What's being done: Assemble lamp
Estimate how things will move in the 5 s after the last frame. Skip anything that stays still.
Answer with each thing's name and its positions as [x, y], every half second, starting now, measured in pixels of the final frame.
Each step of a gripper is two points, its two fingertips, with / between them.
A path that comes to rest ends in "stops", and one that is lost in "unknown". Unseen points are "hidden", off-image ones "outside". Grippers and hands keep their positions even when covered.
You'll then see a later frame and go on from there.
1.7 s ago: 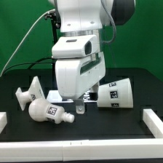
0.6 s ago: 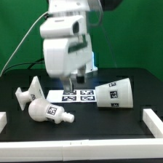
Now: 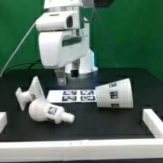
white lamp base: [31, 94] [31, 94] [31, 94] [31, 94] [31, 94] [32, 93] [33, 93] [34, 91] [34, 91] [33, 90] [31, 87]
gripper: [64, 83]/[73, 77] [33, 71]/[40, 66] [29, 72]/[36, 67] [25, 79]/[27, 72] [23, 85]/[25, 77] [27, 96]/[29, 86] [27, 100]/[29, 90] [28, 97]/[29, 93] [28, 97]/[29, 93] [28, 95]/[28, 90] [27, 91]/[22, 88]

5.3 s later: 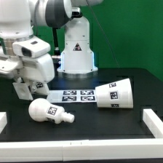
white lamp base: [32, 86] [32, 87] [29, 88] [29, 90] stops
gripper: [30, 91]/[22, 88] [32, 92]/[23, 91] [29, 94]/[19, 94] [29, 96]/[19, 95] [30, 88]/[8, 85] [28, 80]/[9, 74] [27, 80]/[21, 74] [21, 80]/[26, 74] [15, 77]/[37, 72] [16, 77]/[43, 74] [23, 80]/[49, 80]

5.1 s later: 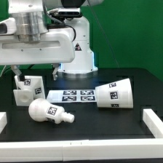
white lamp base: [29, 91] [29, 91] [29, 91] [29, 91] [29, 91] [29, 91] [29, 91] [29, 91] [30, 89] [34, 84] [39, 78]
gripper: [23, 81]/[50, 80] [14, 80]/[40, 79] [16, 84]/[40, 82] [15, 93]/[39, 89] [14, 91]/[37, 87] [12, 91]/[36, 86] [3, 95]/[26, 93] [8, 94]/[30, 93] [13, 94]/[35, 93] [15, 97]/[37, 96] [19, 98]/[35, 96]

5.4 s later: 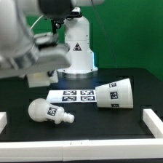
white lamp base: [42, 73] [61, 76] [79, 79] [91, 89] [98, 102] [111, 119] [129, 126] [134, 127] stops
gripper: [25, 85]/[43, 82] [41, 73]/[62, 70] [63, 69]/[86, 67] [71, 76]/[95, 74] [86, 88]/[111, 88] [93, 104]/[117, 103] [119, 121]/[143, 119] [124, 128]/[147, 125] [119, 129]/[150, 125] [122, 117]/[153, 113] [114, 106]/[145, 104]

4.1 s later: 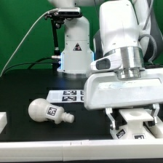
gripper: [119, 129]/[150, 125] [121, 114]/[151, 111] [110, 102]/[140, 100] [75, 89]/[109, 87] [76, 91]/[109, 89] [70, 95]/[101, 91] [71, 98]/[94, 93] [65, 99]/[83, 93] [44, 104]/[61, 97] [35, 106]/[55, 99] [43, 122]/[61, 114]

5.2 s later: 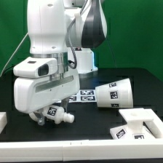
white light bulb: [48, 112] [49, 112] [42, 104] [40, 103] [38, 103] [41, 106] [41, 109] [41, 111] stops
gripper: [43, 123]/[61, 115] [46, 121]/[57, 116] [44, 111]/[48, 106] [41, 110]/[40, 105] [48, 111]/[39, 105] [51, 111]/[37, 107] [51, 114]/[35, 111] [53, 115]/[32, 110] [55, 115]/[30, 110] [52, 101]/[26, 95] [42, 94]/[17, 87]

